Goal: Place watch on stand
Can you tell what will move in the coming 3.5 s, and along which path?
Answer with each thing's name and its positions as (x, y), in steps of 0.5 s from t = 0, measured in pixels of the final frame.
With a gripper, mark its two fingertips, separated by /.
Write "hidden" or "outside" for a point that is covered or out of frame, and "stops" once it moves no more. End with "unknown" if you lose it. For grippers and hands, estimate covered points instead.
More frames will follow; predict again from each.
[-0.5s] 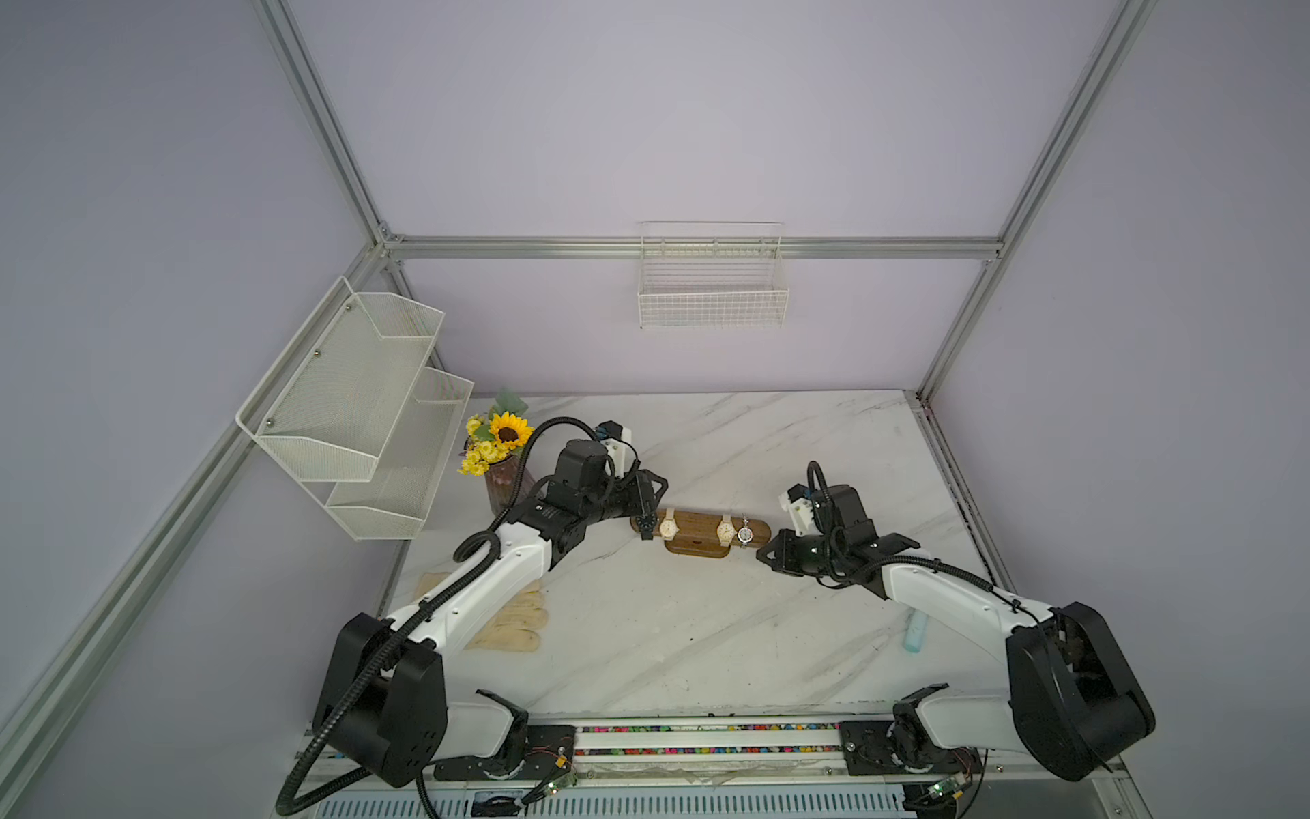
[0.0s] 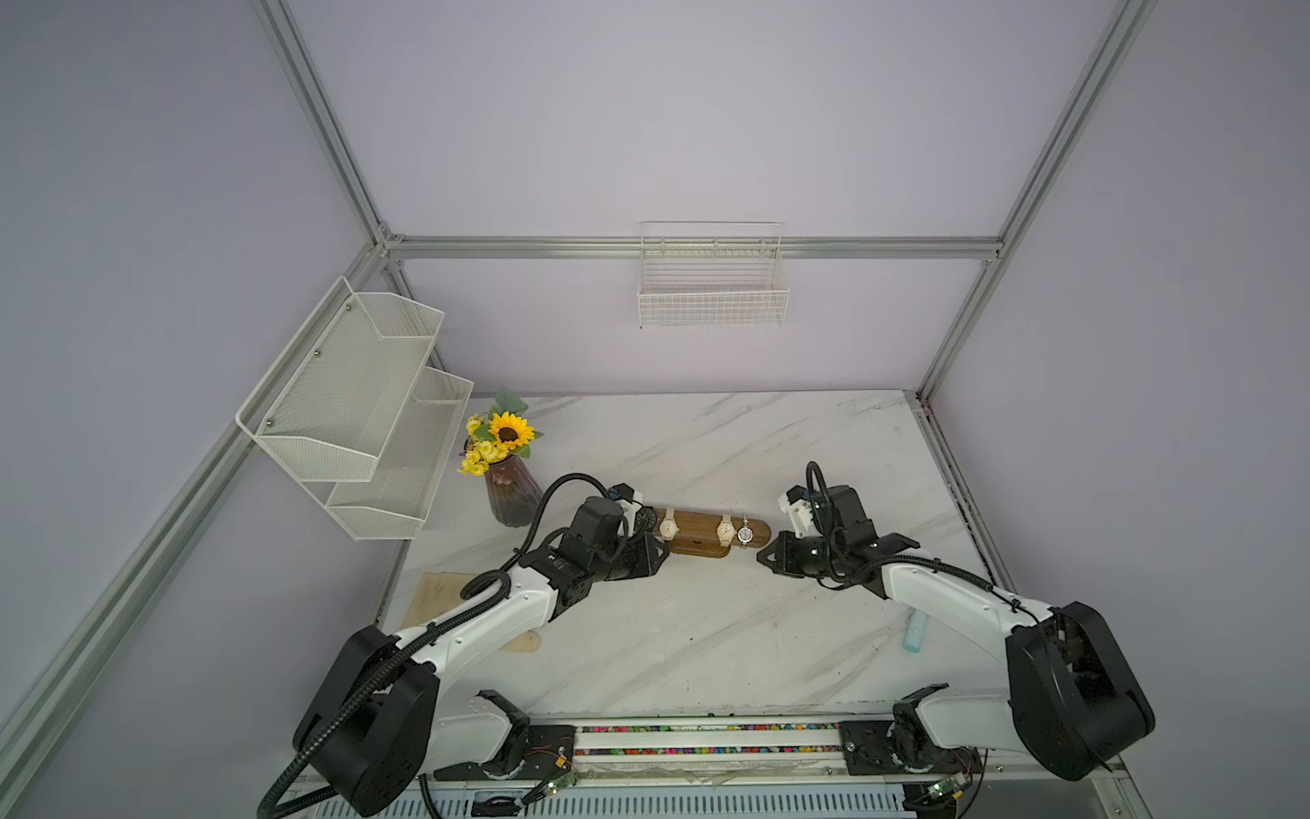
robot's left gripper: (659, 553)/(669, 551) (665, 561)/(672, 560) (672, 539)/(680, 538) (674, 531)/(683, 530) (674, 519)/(683, 519) (652, 491)/(682, 493) (568, 483)/(624, 486) (497, 518)/(551, 515)
robot's right gripper: (758, 558)/(759, 558) (758, 559)/(760, 559) (758, 560)/(760, 561) (758, 560)/(760, 561) (759, 562)/(760, 562) (760, 558)/(762, 558) (792, 498)/(840, 504) (825, 506)/(877, 510)

